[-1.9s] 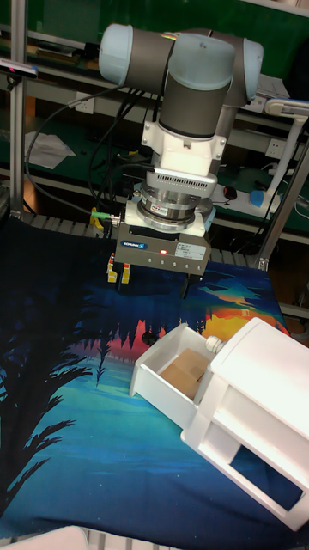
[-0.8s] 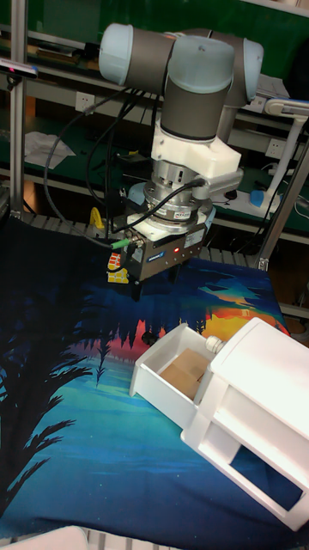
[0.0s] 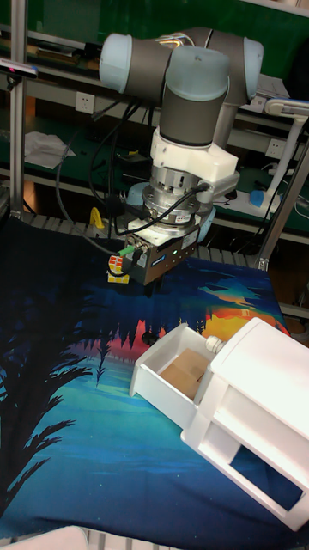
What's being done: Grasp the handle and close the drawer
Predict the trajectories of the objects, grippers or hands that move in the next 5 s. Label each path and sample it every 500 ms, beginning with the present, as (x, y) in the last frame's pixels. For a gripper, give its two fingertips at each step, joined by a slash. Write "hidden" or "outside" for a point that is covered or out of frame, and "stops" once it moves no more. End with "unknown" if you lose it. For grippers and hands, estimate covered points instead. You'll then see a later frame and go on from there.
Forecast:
black two-finger gripper: (148, 296)/(158, 289) (150, 299)/(155, 293) (149, 303)/(155, 297) (145, 305)/(153, 298) (134, 300)/(143, 289) (124, 294)/(134, 282) (122, 295)/(133, 283) (125, 298)/(136, 285) (124, 299)/(137, 287) (119, 297)/(135, 285) (122, 295)/(141, 283)

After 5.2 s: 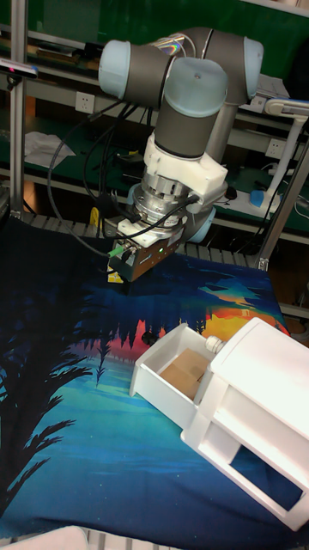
black two-finger gripper: (124, 294)/(144, 282) (124, 295)/(144, 283) (124, 299)/(145, 286) (125, 308)/(146, 295) (127, 324)/(147, 311) (129, 334)/(149, 320) (133, 337)/(152, 323) (137, 341)/(156, 327) (140, 343)/(158, 329) (143, 347)/(160, 332) (146, 348)/(160, 335)

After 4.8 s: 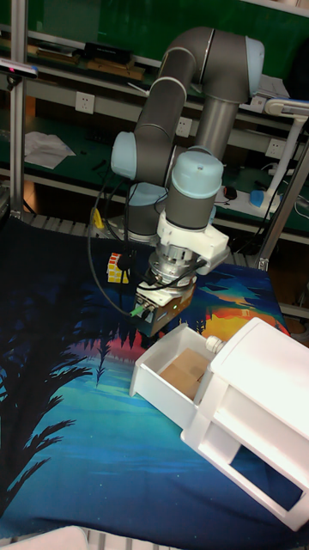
white drawer with black knob: (189, 386) (190, 386) (190, 385) (190, 385) (190, 385) (192, 386) (196, 388) (200, 390) (204, 393) (207, 395) (209, 395)
black two-finger gripper: (144, 348)/(161, 333) (146, 347)/(159, 336) (147, 346)/(156, 338) (147, 346)/(156, 339) (147, 346)/(156, 339) (148, 346)/(158, 340) (153, 349)/(162, 342) (156, 352)/(165, 345) (161, 354)/(169, 346) (165, 355)/(173, 348) (167, 355)/(175, 348)

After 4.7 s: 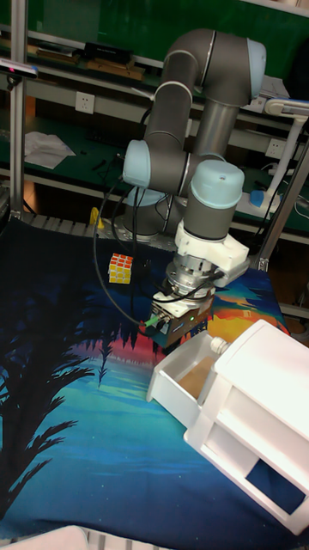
white drawer with black knob: (208, 395) (210, 395) (212, 399) (213, 403) (215, 406) (216, 407) (217, 408) (219, 410) (222, 411) (226, 414) (229, 416)
white plastic cabinet: (267, 422) (268, 422) (269, 424) (270, 427) (270, 428) stops
black two-finger gripper: (166, 356)/(173, 348) (167, 355)/(176, 348) (168, 358)/(176, 350) (169, 362)/(177, 354) (170, 365)/(178, 357) (171, 366)/(179, 358) (172, 367)/(180, 359) (174, 368)/(182, 360) (177, 369)/(184, 362) (180, 372)/(187, 364) (183, 374)/(190, 365)

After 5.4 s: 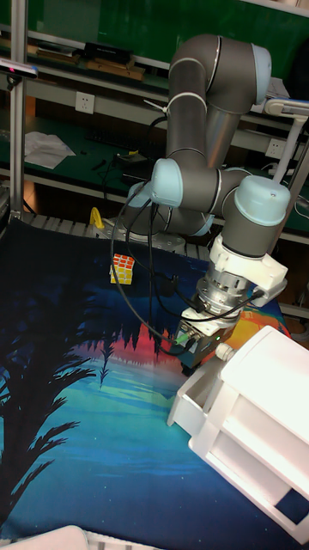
white drawer with black knob: (232, 418) (234, 419) (236, 421) (237, 423) (234, 422) (226, 419) (227, 420) (231, 421) (239, 423) stops
white plastic cabinet: (272, 429) (273, 430) (273, 430) (273, 430) (271, 430) (266, 428) (266, 428) (268, 428) (273, 430) stops
black two-finger gripper: (186, 376)/(193, 367) (187, 377)/(194, 369) (188, 379)/(195, 370) (189, 381)/(196, 372) (185, 380)/(192, 371) (175, 377)/(182, 368) (176, 378)/(183, 368) (181, 379)/(187, 370) (192, 382)/(196, 373) (190, 381)/(195, 371) (189, 379)/(194, 370)

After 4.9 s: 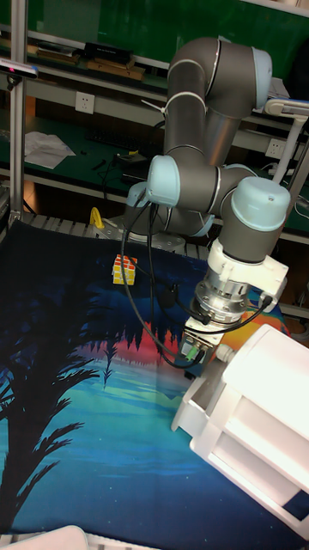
white drawer with black knob: (237, 421) (239, 422) (243, 426) (252, 431) (254, 432) (258, 434) (261, 436) (263, 437) (262, 437) (260, 437) (256, 436)
white plastic cabinet: (273, 430) (274, 431) (276, 432) (281, 434) (281, 434) (282, 434) (282, 434) (282, 434) (280, 434) (278, 433) (275, 433)
black two-finger gripper: (188, 379)/(194, 370) (190, 380)/(195, 371) (194, 382)/(200, 373) (204, 387)/(210, 378) (206, 388)/(212, 379) (210, 390)/(217, 381) (214, 392)/(220, 384) (216, 394)/(223, 386) (216, 394)/(222, 385) (209, 393)/(216, 384) (182, 389)/(189, 380)

